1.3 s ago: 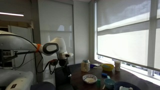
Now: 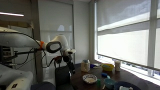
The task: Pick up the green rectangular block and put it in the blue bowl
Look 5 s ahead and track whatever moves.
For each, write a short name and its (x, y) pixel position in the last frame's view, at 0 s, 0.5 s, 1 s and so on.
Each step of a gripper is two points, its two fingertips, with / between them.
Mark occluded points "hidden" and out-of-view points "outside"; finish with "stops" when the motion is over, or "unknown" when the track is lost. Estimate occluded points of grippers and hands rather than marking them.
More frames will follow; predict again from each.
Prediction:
green block: (99, 83) (99, 83) (99, 83) (99, 83) (99, 83) (99, 83) (99, 83) (99, 83) (100, 81) (104, 68) (120, 75)
gripper: (74, 74)/(71, 71) (84, 68)/(82, 65) (92, 76)/(91, 70) (98, 82)/(97, 75) (99, 84)/(98, 77) (99, 80)/(97, 75) (101, 83)/(99, 77) (100, 84)/(99, 81) (100, 82)/(99, 80) (104, 66)/(103, 65) (121, 73)/(120, 71)

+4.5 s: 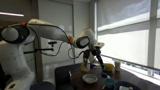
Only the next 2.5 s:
green block: (103, 67) (119, 75) (123, 82) (119, 85) (118, 88) (118, 89)
gripper: (104, 67)/(103, 65) (120, 72)/(119, 69) (124, 82)/(124, 80) (121, 84)/(120, 81) (119, 84)/(118, 80) unknown

